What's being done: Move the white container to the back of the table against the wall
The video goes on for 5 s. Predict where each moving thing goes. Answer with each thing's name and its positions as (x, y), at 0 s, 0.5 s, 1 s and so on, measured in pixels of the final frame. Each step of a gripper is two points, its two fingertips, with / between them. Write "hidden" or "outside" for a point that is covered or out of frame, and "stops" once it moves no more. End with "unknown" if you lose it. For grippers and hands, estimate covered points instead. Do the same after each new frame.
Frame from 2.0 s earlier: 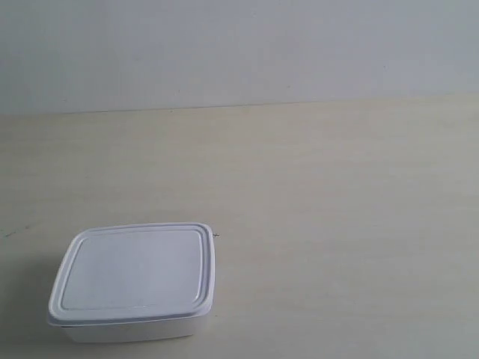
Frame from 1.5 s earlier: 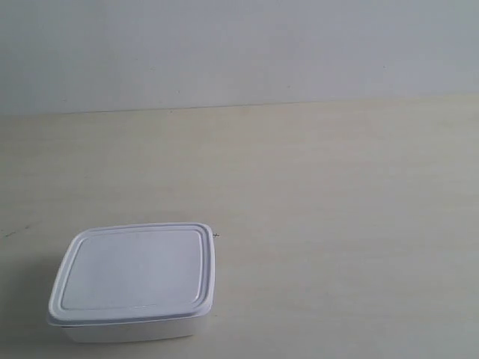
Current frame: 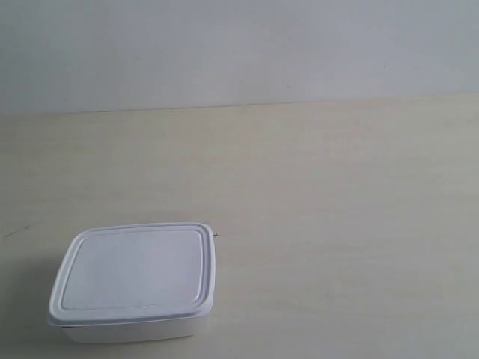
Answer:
white lidded container: (134, 280) (134, 280) (134, 280) (134, 280) (134, 280) (134, 280) (134, 280) (134, 278) (136, 268) (137, 256) (139, 245)
robot's left gripper: outside outside outside (5, 203)/(5, 203) (85, 285)/(86, 285) (84, 315)/(84, 315) (87, 358)/(87, 358) (110, 349)/(110, 350) (109, 326)/(109, 327) (95, 302)/(95, 302) (91, 280)/(91, 280)
robot's right gripper: outside outside outside (395, 177)/(395, 177) (334, 206)/(335, 206) (236, 239)/(236, 239) (178, 327)/(178, 327) (186, 336)/(186, 335) (188, 321)/(188, 321) (176, 303)/(176, 302) (169, 284)/(169, 283)

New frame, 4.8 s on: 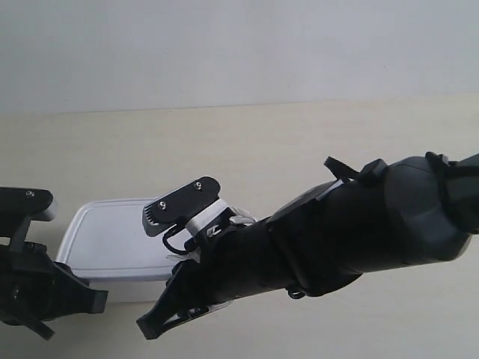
white lidded container: (137, 249) (141, 238) (141, 232) (146, 224) (147, 208) (145, 194) (150, 179) (156, 165) (160, 157) (161, 150) (163, 144)
robot's left gripper: (89, 291)/(89, 291) (82, 267)/(83, 267) (89, 291)/(90, 291) (111, 278)/(111, 278) (126, 246)/(126, 246) (113, 226)/(114, 226) (122, 207)/(122, 207) (123, 191)/(123, 191) (108, 177)/(108, 177) (109, 168)/(110, 168) (111, 170)/(111, 170)
robot's right gripper: (171, 291)/(171, 290) (167, 270)/(167, 270) (159, 263)/(159, 263) (168, 258)/(169, 258) (172, 236)/(172, 236) (159, 218)/(160, 218) (162, 208)/(162, 208) (166, 193)/(166, 193) (153, 178)/(154, 178) (162, 165)/(163, 165) (162, 157)/(163, 156)

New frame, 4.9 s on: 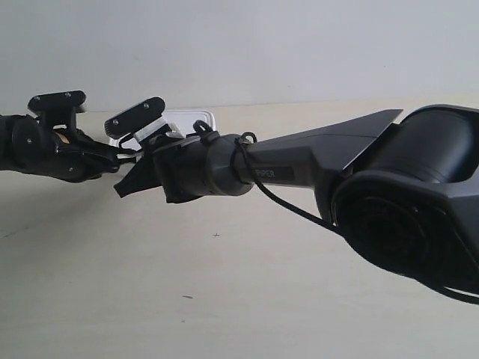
white lidded container: (162, 144) (165, 141) (165, 141) (165, 140) (166, 139) (168, 137) (170, 130) (172, 119) (173, 114) stops
robot's left gripper: (111, 167)/(111, 167) (116, 181)/(116, 181) (135, 179)/(135, 179) (143, 167)/(143, 167) (148, 164)/(148, 164) (156, 158)/(156, 158) (176, 155)/(176, 155) (176, 146)/(176, 146) (181, 134)/(181, 134) (183, 139)/(183, 139) (176, 139)/(177, 139)
robot's right gripper: (161, 157)/(161, 157) (170, 162)/(170, 161) (174, 158)/(174, 158) (186, 171)/(186, 171) (234, 193)/(235, 192) (270, 212)/(271, 212) (280, 219)/(280, 219) (293, 235)/(293, 235) (293, 235)/(293, 235) (294, 236)/(294, 236) (296, 240)/(297, 239)

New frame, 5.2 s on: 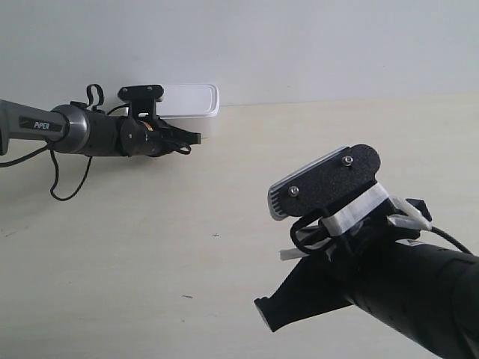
robot's left gripper: (176, 139)/(177, 139) (183, 138)/(183, 138) (171, 146)/(171, 146) (111, 125)/(111, 125) (75, 145)/(75, 145) outside outside (16, 235)/(17, 235) (23, 251)/(24, 251) (6, 243)/(6, 243) outside
robot's right gripper: (298, 241)/(298, 240) (313, 229)/(314, 228) (328, 223)/(329, 223) (370, 219)/(370, 219) (397, 254)/(397, 253) (456, 254)/(456, 253) outside (462, 301)/(463, 300) (462, 303)/(462, 301) (463, 298)/(463, 297) outside

